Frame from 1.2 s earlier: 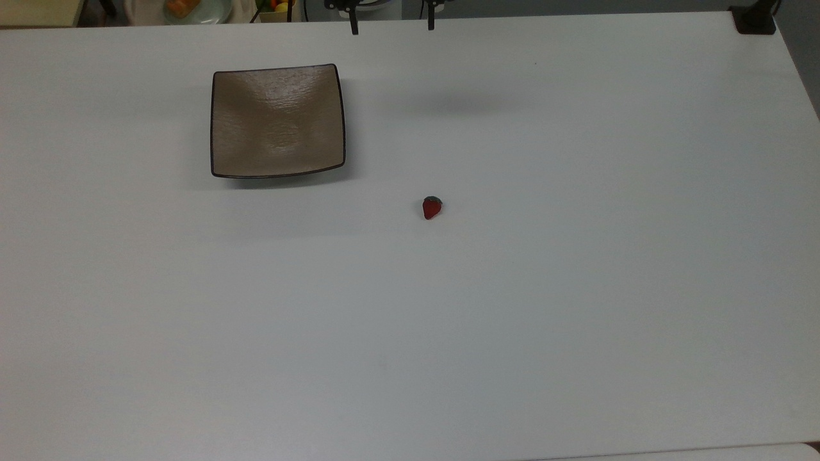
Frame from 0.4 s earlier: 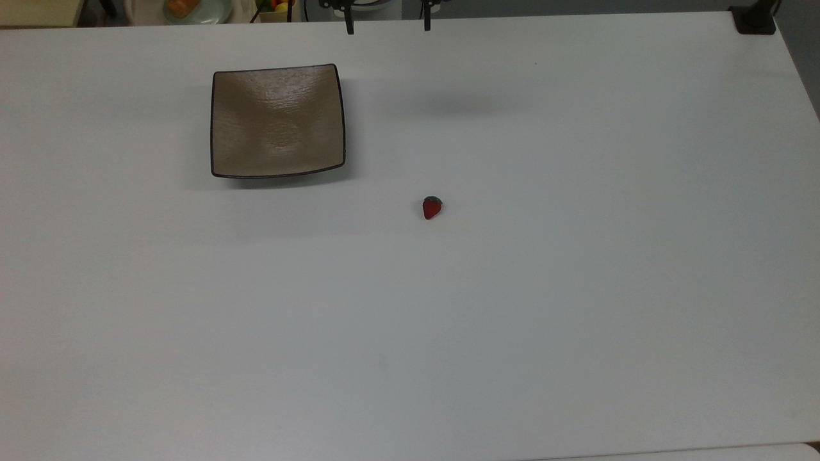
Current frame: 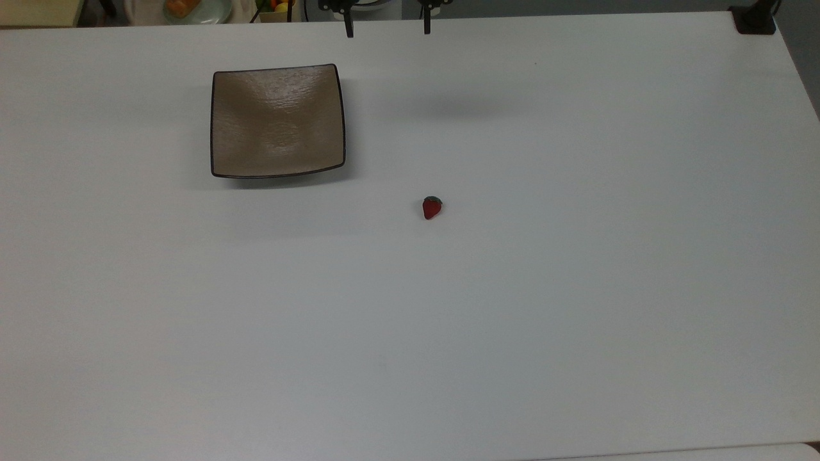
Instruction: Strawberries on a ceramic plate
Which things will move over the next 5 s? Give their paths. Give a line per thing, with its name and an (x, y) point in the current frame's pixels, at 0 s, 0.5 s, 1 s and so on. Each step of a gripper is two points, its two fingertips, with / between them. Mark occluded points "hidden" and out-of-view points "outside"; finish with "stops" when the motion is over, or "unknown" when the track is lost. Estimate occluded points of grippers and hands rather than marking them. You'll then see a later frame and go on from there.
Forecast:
red strawberry: (432, 207) (432, 207) (432, 207) (432, 207) (432, 207) (432, 207) (432, 207) (432, 207) (430, 207) (427, 202) (414, 163)
black robot gripper: (350, 37)/(428, 33) (353, 47)/(430, 49) (380, 77)/(455, 80) (404, 117)/(476, 119) (410, 156)/(476, 158) (405, 178)/(468, 180) (399, 192)/(459, 194) (403, 205)/(453, 206) (416, 212)/(440, 212) (416, 207)/(438, 208) (402, 169)/(426, 171)

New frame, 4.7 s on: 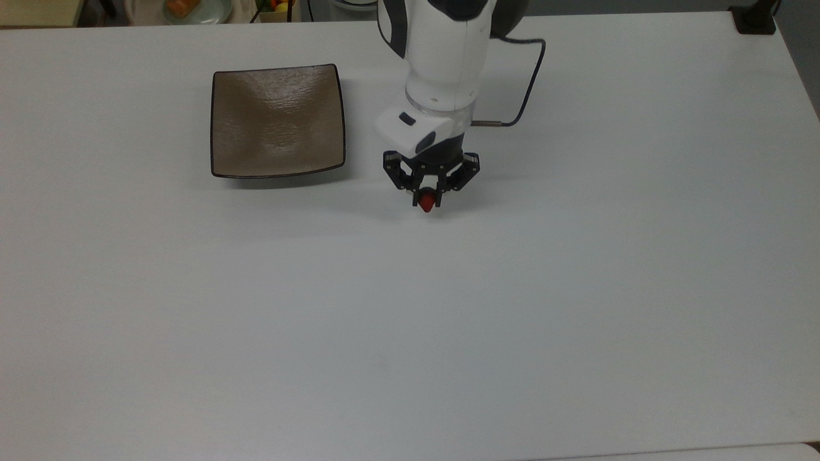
red strawberry: (427, 200) (407, 141) (367, 99) (320, 76) (291, 94) (284, 120) (284, 128) (292, 129) stops
black robot gripper: (415, 205)/(438, 206) (394, 147)/(419, 149) (355, 107)/(380, 106) (309, 86)/(333, 80) (282, 104)/(305, 96) (275, 130)/(297, 122) (273, 138)/(298, 129) (269, 121)/(317, 108) (280, 75)/(351, 64) (294, 32)/(373, 26) (294, 34)/(374, 29)

